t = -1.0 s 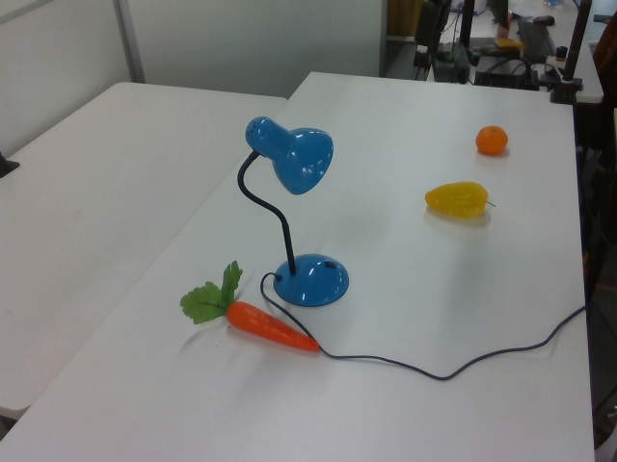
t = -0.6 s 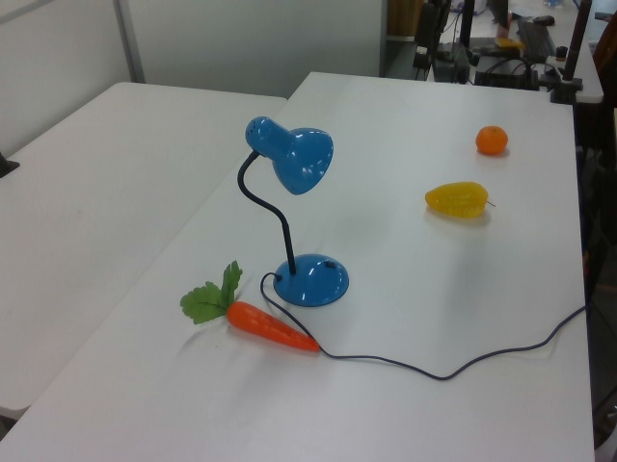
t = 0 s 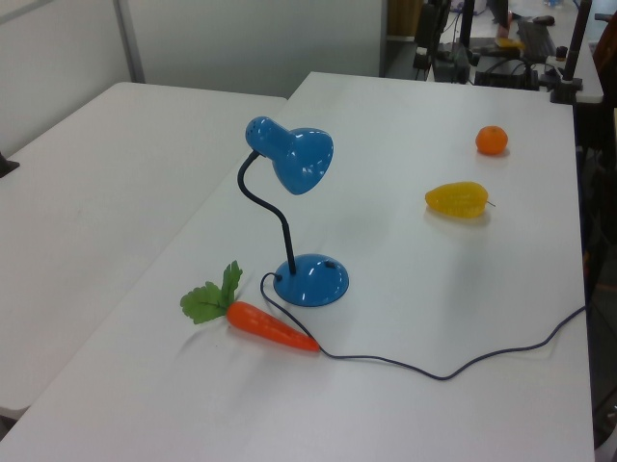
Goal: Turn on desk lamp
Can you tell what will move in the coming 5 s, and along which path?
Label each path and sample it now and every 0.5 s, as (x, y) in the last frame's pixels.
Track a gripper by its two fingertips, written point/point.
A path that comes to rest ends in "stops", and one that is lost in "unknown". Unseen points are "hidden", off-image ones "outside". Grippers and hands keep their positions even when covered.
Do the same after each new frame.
gripper: (430, 55)/(419, 68) (429, 61)/(420, 74) (425, 76)/(421, 81) (420, 93)/(419, 93) (419, 95)/(419, 95) (419, 110)/(419, 111) (414, 127)/(414, 127) (382, 177)/(382, 177) (360, 219)/(360, 219) (337, 239)/(337, 239) (328, 260)/(328, 260)

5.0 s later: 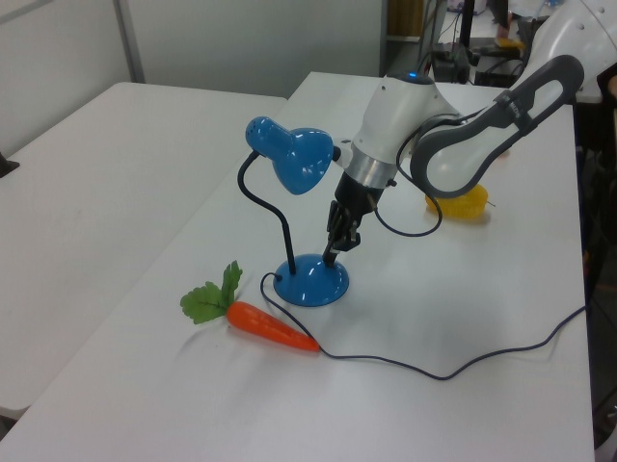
gripper: (328, 260)/(328, 260) (326, 265)/(326, 266) (326, 266)/(326, 266) (322, 266)/(322, 267) (322, 266)/(322, 267) (327, 266)/(327, 267) (352, 250)/(352, 251) (395, 208)/(396, 210) (445, 138)/(446, 155) (469, 71)/(457, 87) (446, 60)/(432, 73)

